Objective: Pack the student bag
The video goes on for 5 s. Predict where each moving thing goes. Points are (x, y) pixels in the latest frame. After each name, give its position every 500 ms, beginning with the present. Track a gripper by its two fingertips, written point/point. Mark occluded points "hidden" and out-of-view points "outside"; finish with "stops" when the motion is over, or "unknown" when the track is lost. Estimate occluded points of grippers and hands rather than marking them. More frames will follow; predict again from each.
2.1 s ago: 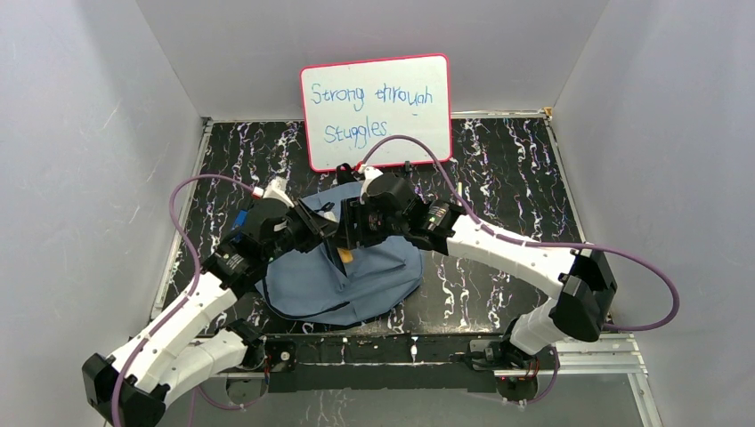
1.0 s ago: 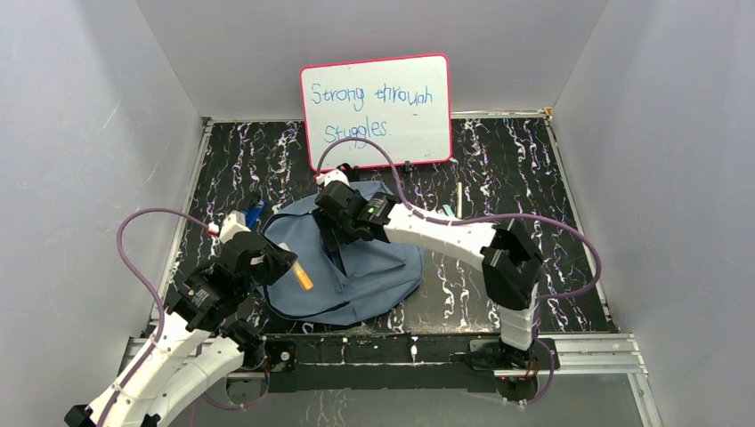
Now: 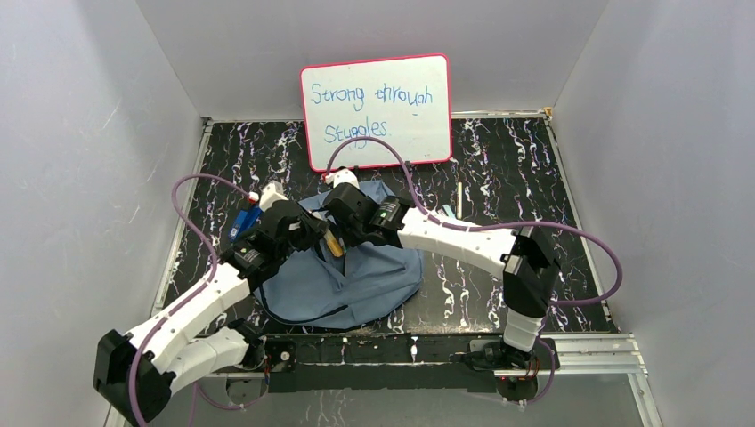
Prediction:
orange highlighter: (328, 236) (336, 241) (342, 245) (341, 246) (340, 246) hidden hidden hidden hidden hidden hidden
white pen with yellow cap: (459, 199) (459, 199) (459, 199) (459, 199) (459, 199) (459, 199) (459, 199) (461, 201) (435, 209) (386, 223) (346, 240)
robot's left gripper: (322, 226)/(326, 223) (337, 238)/(341, 235) (339, 245)/(355, 235) (319, 245)/(337, 235) (304, 256)/(323, 246) (302, 260)/(321, 250) (303, 261)/(322, 251) (304, 262)/(322, 252) (310, 253)/(329, 240) (323, 235)/(342, 220) (326, 231)/(341, 218)
robot's right gripper: (348, 235)/(348, 235) (347, 234)/(347, 234) (352, 233)/(352, 233) (365, 226)/(372, 224) (452, 205)/(464, 207) (466, 209)/(476, 211) (457, 203)/(467, 205) (464, 204)/(464, 204) (466, 180)/(466, 180) (379, 233)/(379, 233) (348, 246)/(348, 246)

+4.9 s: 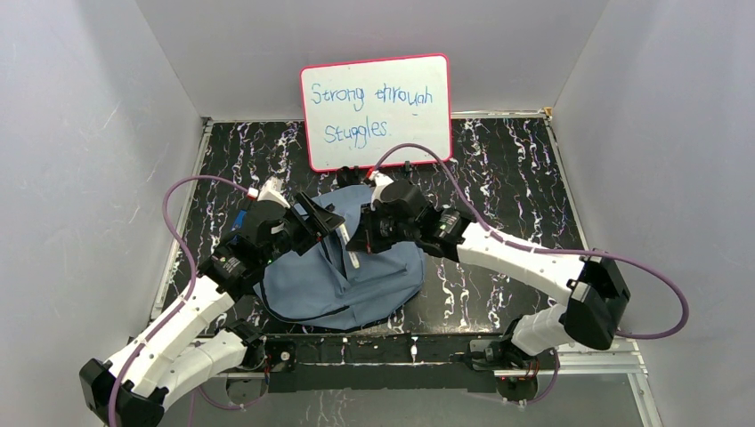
white pen with yellow cap: (347, 242) (339, 232) (335, 229) (332, 233) (311, 249) (303, 256) (306, 254) (319, 246) (333, 237) hidden hidden
robot's left gripper: (325, 232)/(342, 218) (329, 228)/(339, 219) (334, 225)/(338, 221) (331, 227)/(334, 225) (309, 248)/(312, 245) (300, 254)/(303, 251) (302, 251)/(306, 248) (322, 239)/(326, 236) (333, 235)/(336, 232) (345, 245)/(348, 242) (340, 249)/(354, 241)
robot's right gripper: (350, 246)/(350, 246) (342, 237)/(342, 237) (337, 233)/(337, 233) (334, 232)/(348, 229) (351, 233)/(376, 228) (334, 242)/(359, 232) (346, 241)/(356, 237) (353, 237)/(353, 237) stops

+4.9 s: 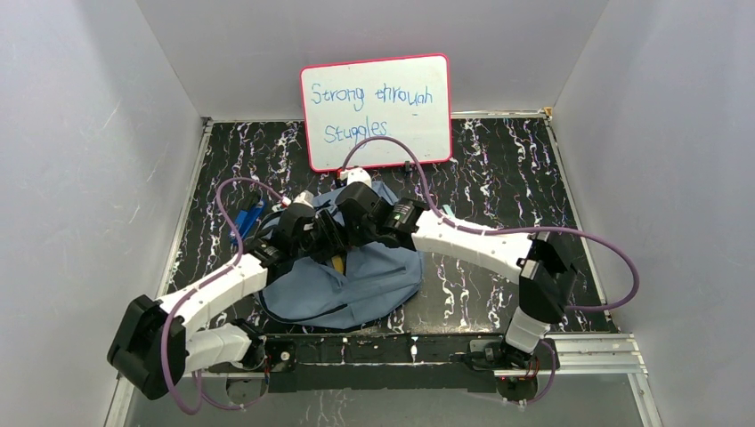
robot's left gripper: (343, 249)/(355, 241) (324, 238)/(338, 230) (310, 252)/(327, 245) (311, 265)/(324, 259) (317, 258)/(319, 257) (321, 249)/(323, 248) stops
robot's right gripper: (350, 235)/(350, 235) (351, 236)/(351, 236) (349, 240)/(349, 240) (348, 241)/(348, 241) (345, 242)/(347, 242) (336, 238)/(345, 235) (352, 226)/(354, 225) (341, 247)/(342, 247) stops

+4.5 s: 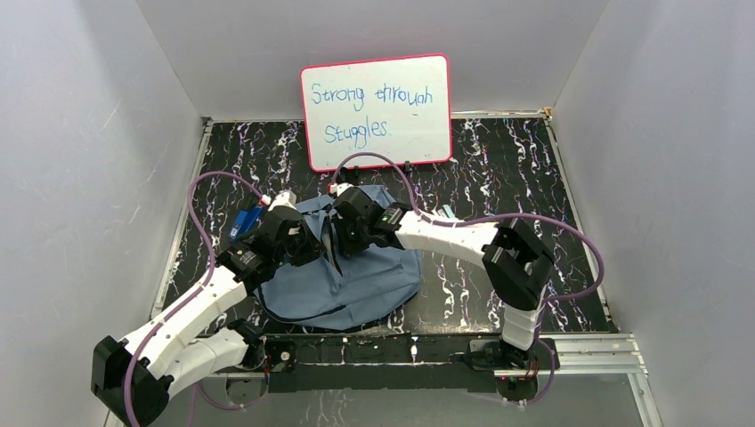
robot's right gripper: (341, 249)/(342, 249) (339, 243)/(340, 243) (338, 215)/(339, 215) (337, 233)/(338, 233) (337, 238)/(338, 238) (334, 219)/(346, 215) (336, 196)/(351, 198) (328, 210)/(340, 213) (328, 214)/(339, 218) (331, 213)/(341, 218) (334, 217)/(336, 218)

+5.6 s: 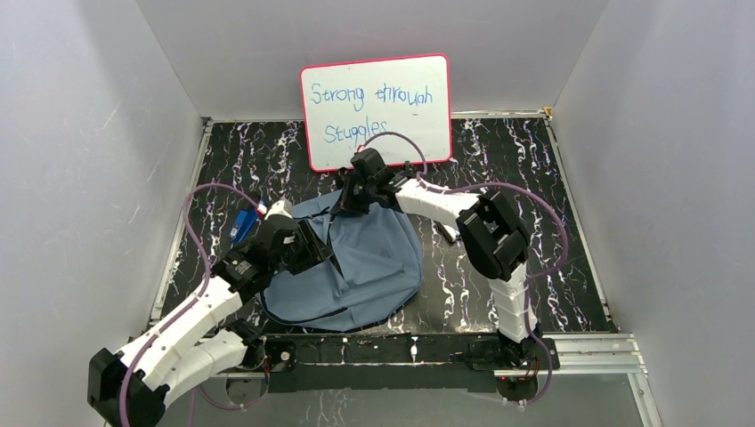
robot's left gripper: (317, 258)/(331, 251) (304, 231)/(323, 220) (311, 234)/(327, 221) (315, 233)/(331, 220) (313, 234)/(325, 224) (313, 225)/(328, 212) (319, 224)/(330, 215) (326, 217)/(327, 215) (325, 212)/(327, 211) (321, 212)/(323, 211) (319, 213)/(321, 212)
robot's right gripper: (334, 211)/(334, 211) (335, 208)/(335, 208) (337, 214)/(337, 214) (333, 213)/(333, 213) (334, 217)/(334, 217) (333, 219)/(333, 219) (334, 219)/(334, 219) (334, 220)/(334, 220) (328, 224)/(328, 224) (330, 245)/(330, 245) (344, 275)/(344, 275)

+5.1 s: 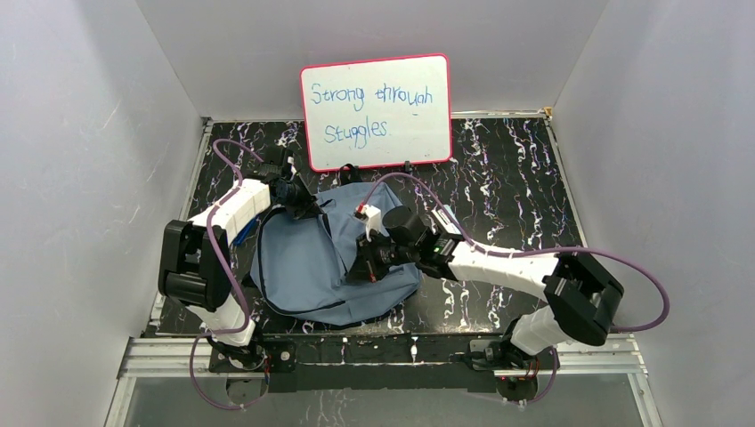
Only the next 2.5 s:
robot's left gripper: (320, 213)/(321, 212) (318, 214)/(320, 213) (310, 207)/(316, 203) (281, 188)/(301, 176) (244, 253)/(270, 234) (243, 267)/(268, 247)
robot's right gripper: (347, 278)/(347, 278) (350, 286)/(350, 286) (352, 283)/(355, 280) (381, 263)/(402, 254) (405, 261)/(437, 258) (432, 246)/(466, 249)

